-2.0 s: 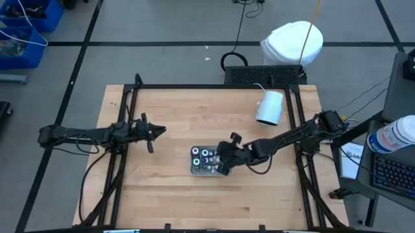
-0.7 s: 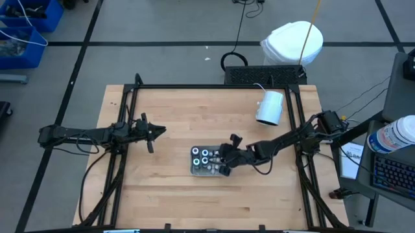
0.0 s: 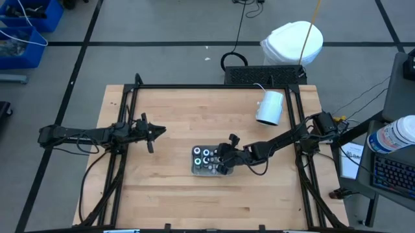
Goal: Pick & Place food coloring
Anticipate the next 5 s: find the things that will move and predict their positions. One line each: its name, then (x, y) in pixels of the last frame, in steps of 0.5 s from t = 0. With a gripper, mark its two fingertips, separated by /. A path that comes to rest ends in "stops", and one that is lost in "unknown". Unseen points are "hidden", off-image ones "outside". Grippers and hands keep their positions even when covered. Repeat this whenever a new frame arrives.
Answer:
robot's right gripper: (215, 151)/(216, 149) (215, 149)/(216, 146) (218, 150)/(219, 148) (219, 149)/(220, 147) (218, 149)/(220, 147) (217, 152)/(219, 150) (218, 151)/(219, 149) (218, 150)/(219, 148) (223, 151)/(225, 149) stops

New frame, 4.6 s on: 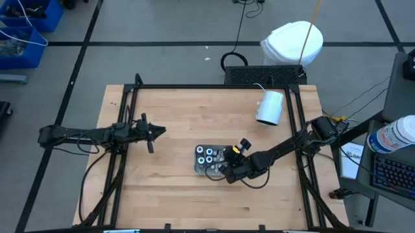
gray tray of food coloring bottles: (215, 160) (216, 160) (216, 159) (217, 159) (217, 159) (217, 159) (216, 159) (215, 159) (211, 157) (210, 154) (209, 152)
robot's left gripper: (166, 128)/(167, 130) (166, 128)/(167, 130) (166, 128)/(167, 130) (167, 131)/(167, 133) (168, 154)/(168, 155) (177, 160)/(177, 160) (192, 161)/(192, 161) (194, 162)/(194, 162) (194, 156)/(194, 157) stops
robot's right gripper: (224, 149)/(226, 147) (223, 151)/(226, 148) (223, 152)/(226, 148) (226, 154)/(227, 151) (244, 165)/(244, 165) (251, 166)/(251, 166) (243, 163)/(243, 163) (235, 162)/(235, 162) (229, 160)/(229, 160) (228, 154)/(228, 154) (227, 150)/(227, 150)

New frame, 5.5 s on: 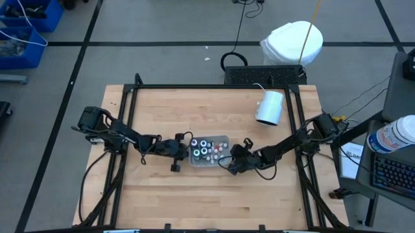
robot's left gripper: (193, 154)/(193, 154) (193, 149)/(193, 150) (192, 150)/(192, 151) (192, 155)/(192, 156) (192, 152)/(192, 154) (188, 151)/(188, 153) (185, 157)/(185, 157) (178, 153)/(178, 153) (166, 150)/(166, 151) (160, 146)/(160, 146) (160, 144)/(160, 144)
robot's right gripper: (227, 152)/(227, 152) (227, 153)/(227, 153) (228, 153)/(228, 153) (228, 153)/(228, 153) (228, 153)/(228, 153) (232, 153)/(232, 153) (236, 158)/(236, 158) (250, 148)/(250, 148) (254, 150)/(254, 150) (259, 144)/(259, 144) (259, 145)/(259, 145)

